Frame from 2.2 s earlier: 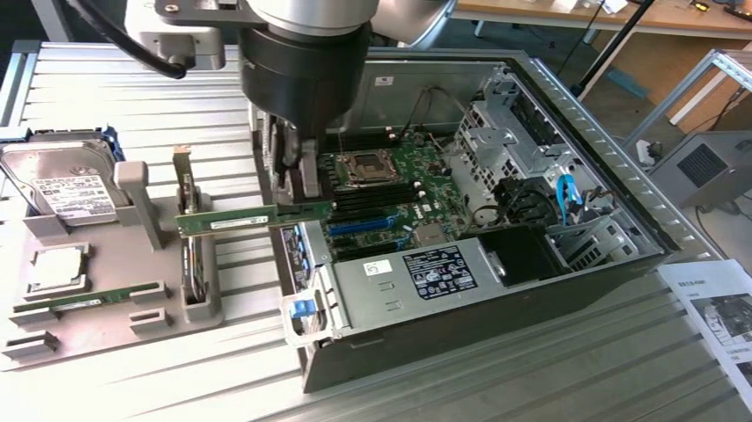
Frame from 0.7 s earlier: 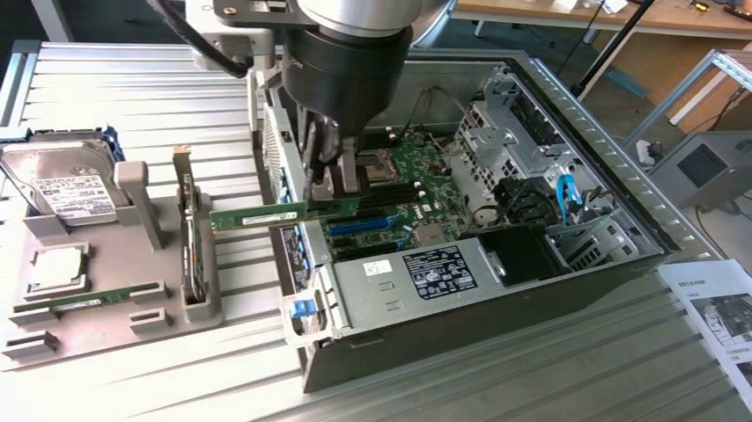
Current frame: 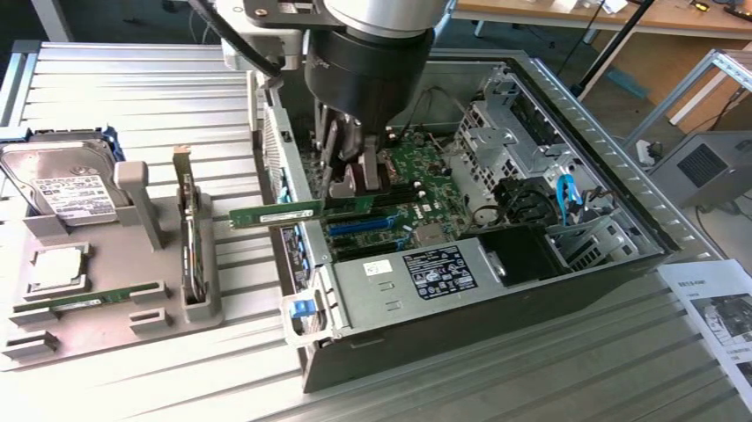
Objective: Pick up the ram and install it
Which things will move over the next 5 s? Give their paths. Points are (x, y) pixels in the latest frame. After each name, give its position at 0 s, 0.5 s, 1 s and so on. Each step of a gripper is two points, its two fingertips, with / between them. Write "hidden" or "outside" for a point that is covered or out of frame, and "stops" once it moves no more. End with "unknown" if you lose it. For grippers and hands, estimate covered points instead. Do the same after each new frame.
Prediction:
green RAM stick: (302, 211) (312, 210) (322, 208) (332, 207) (342, 206) (354, 204) (365, 203) (375, 201) (384, 200) (394, 198) (403, 197)
gripper: (331, 201)/(332, 203) (341, 200)/(342, 201) (352, 198)/(352, 200) (361, 197)/(362, 198) (370, 196)/(371, 197) (381, 194)/(382, 195) (392, 193)/(392, 194) (401, 191)/(402, 193) (413, 190)/(413, 191) (422, 188)/(423, 190) (430, 187)/(430, 189)

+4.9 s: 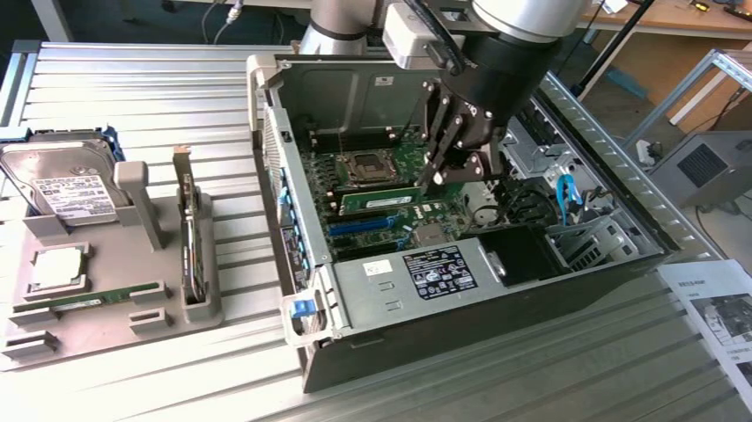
green RAM stick: (402, 197) (405, 197) (404, 195) (402, 189) (399, 182) (397, 174) (396, 167) (396, 163) (398, 160) (400, 157) (402, 155)
gripper: (429, 187)/(429, 189) (433, 187)/(433, 188) (432, 186)/(433, 188) (429, 179)/(429, 181) (426, 173)/(427, 175) (424, 167)/(424, 168) (422, 159)/(422, 160) (421, 154)/(421, 156) (421, 150)/(421, 151) (427, 147)/(428, 148) (429, 146)/(430, 147)

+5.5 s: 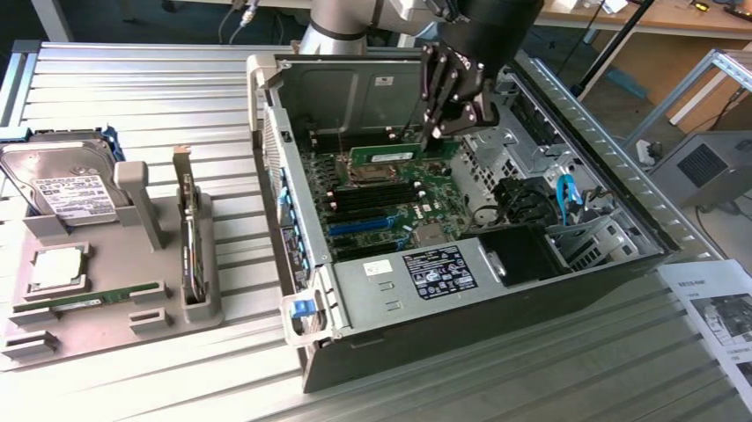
green RAM stick: (404, 152) (402, 147) (400, 143) (399, 140) (399, 139) (398, 138) (397, 136) (398, 135) (401, 134) stops
gripper: (429, 145)/(430, 146) (426, 141)/(427, 142) (423, 135)/(424, 136) (421, 131)/(421, 132) (419, 128)/(420, 129) (419, 128)/(420, 129) (419, 128)/(420, 129) (418, 129)/(419, 130) (416, 128)/(417, 129) (423, 125)/(424, 126) (425, 125)/(425, 126)

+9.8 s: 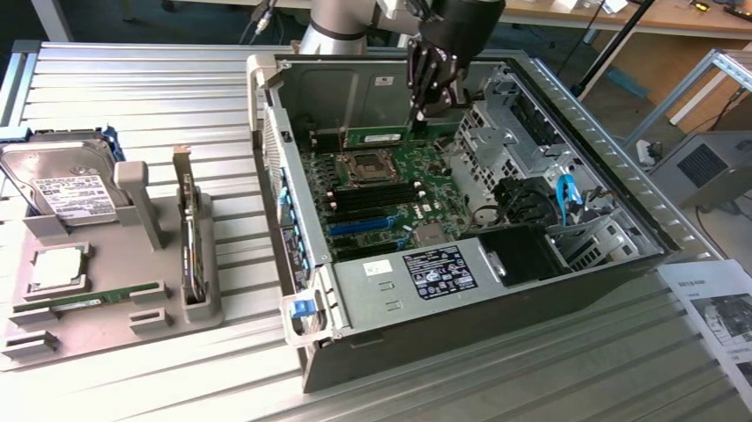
green RAM stick: (394, 135) (392, 138) (391, 142) (389, 145) (388, 147) (388, 147) (388, 150) (387, 152) (386, 156) (385, 159) (384, 162)
gripper: (415, 127)/(415, 128) (413, 131)/(414, 132) (412, 135)/(412, 136) (410, 139)/(411, 140) (410, 141)/(410, 142) (410, 141)/(410, 142) (409, 144)/(410, 145) (408, 147)/(409, 148) (408, 149)/(408, 150) (406, 154)/(407, 155) (405, 158)/(405, 158)

